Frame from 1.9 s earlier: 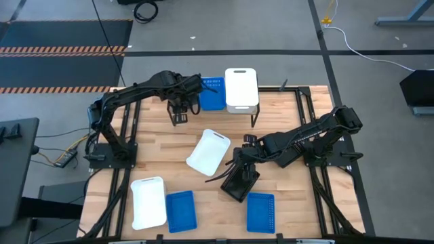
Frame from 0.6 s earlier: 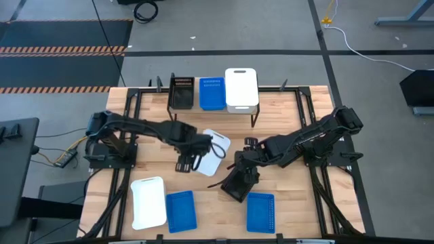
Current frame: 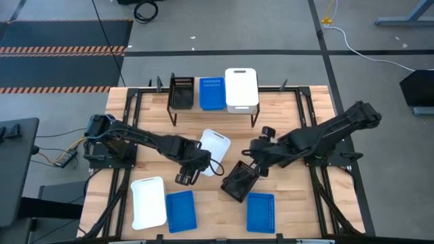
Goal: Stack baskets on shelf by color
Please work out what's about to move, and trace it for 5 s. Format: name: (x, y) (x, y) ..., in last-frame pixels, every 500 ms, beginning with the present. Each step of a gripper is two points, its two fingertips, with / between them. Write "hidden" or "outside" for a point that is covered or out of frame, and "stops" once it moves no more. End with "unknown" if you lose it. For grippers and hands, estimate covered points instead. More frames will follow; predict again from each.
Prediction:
white plastic basket: (208, 152) (208, 152) (214, 150) (228, 136) (242, 97) (237, 77) (242, 78) (241, 72) (237, 70) (238, 79) (239, 81)
robot's left gripper: (196, 163)/(193, 171) (200, 165)/(198, 172) (205, 169)/(205, 170) (218, 156)/(218, 156) (230, 121)/(230, 121) (233, 102)/(233, 103) (240, 103)/(240, 104) (239, 92)/(239, 92) (234, 91)/(234, 91) (238, 100)/(238, 101) (235, 95)/(236, 98)

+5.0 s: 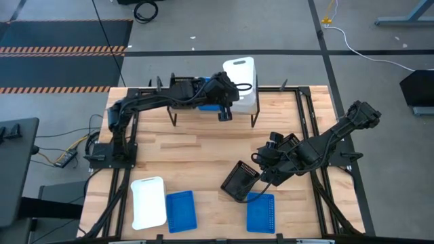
robot's left gripper: (235, 95)/(236, 98) (233, 91)/(234, 97) (227, 94)/(228, 101) (216, 102)/(217, 108) (199, 110)/(200, 116) (193, 111)/(194, 117) (186, 108)/(187, 114) stops
robot's right gripper: (256, 159)/(258, 150) (256, 159)/(258, 150) (255, 156)/(258, 147) (255, 134)/(261, 126) (243, 105)/(248, 96) (238, 94)/(240, 85) (238, 97)/(240, 87) (237, 102)/(238, 92) (240, 102)/(241, 93) (241, 97)/(241, 97) (240, 94)/(240, 94)

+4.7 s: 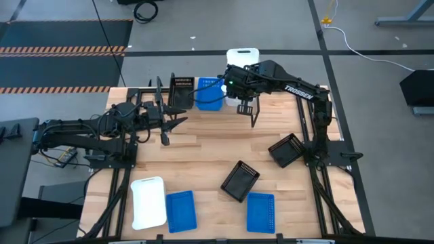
white plastic basket: (241, 73) (241, 73) (242, 73) (243, 74) (243, 76) (245, 77) (249, 77) (243, 70) (241, 73) (240, 76) (241, 79)

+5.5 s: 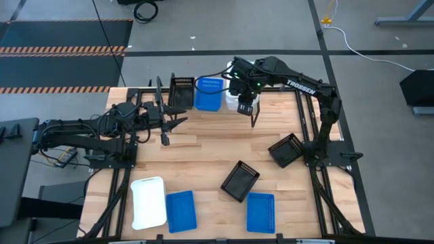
robot's right gripper: (239, 104)/(240, 102) (242, 105)/(243, 101) (243, 108)/(243, 104) (244, 110)/(244, 106) (239, 100)/(240, 95) (216, 117)/(216, 112) (211, 120)/(211, 116) (212, 115)/(212, 110) (214, 114)/(214, 110) (222, 125)/(222, 121) (234, 147)/(235, 143)

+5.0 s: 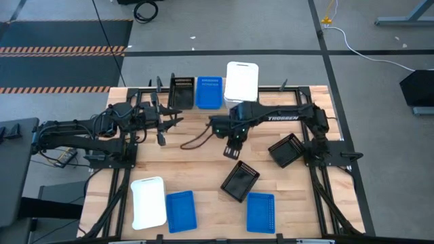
black perforated basket: (240, 181) (240, 181) (240, 181) (240, 181) (240, 181) (239, 178) (236, 173) (235, 172) (229, 168) (221, 164) (216, 159)
robot's left gripper: (183, 111)/(184, 118) (183, 116)/(184, 122) (183, 120)/(184, 126) (183, 119)/(184, 126) (183, 119)/(184, 126) (183, 119)/(184, 125) (183, 118)/(184, 125) (183, 121)/(183, 128) (183, 121)/(183, 128) (183, 124)/(183, 130) (183, 134)/(183, 140)
robot's right gripper: (234, 147)/(235, 143) (251, 167)/(253, 163) (250, 169)/(254, 162) (248, 170)/(252, 164) (243, 165)/(246, 159) (239, 163)/(242, 158) (222, 152)/(225, 147) (240, 175)/(241, 169) (252, 180)/(254, 173) (239, 176)/(241, 170) (243, 174)/(245, 168)

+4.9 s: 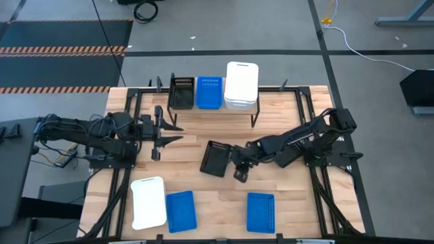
black perforated basket: (216, 159) (216, 159) (216, 159) (216, 159) (216, 159) (216, 159) (221, 154) (210, 138) (191, 113) (181, 90) (180, 83)
robot's left gripper: (183, 130)/(183, 136) (197, 151)/(195, 157) (215, 171)/(213, 176) (216, 170)/(215, 175) (215, 170)/(214, 179) (213, 174)/(212, 176) (220, 169)/(219, 170) (206, 158)/(206, 158) (189, 128)/(189, 128) (182, 102)/(182, 102) (183, 94)/(183, 94)
robot's right gripper: (236, 169)/(238, 164) (258, 182)/(260, 176) (266, 183)/(268, 176) (268, 178)/(269, 171) (268, 178)/(269, 171) (270, 180)/(271, 173) (271, 182)/(272, 175) (271, 182)/(272, 175) (265, 171)/(266, 164) (252, 157)/(253, 150) (249, 152)/(251, 145)

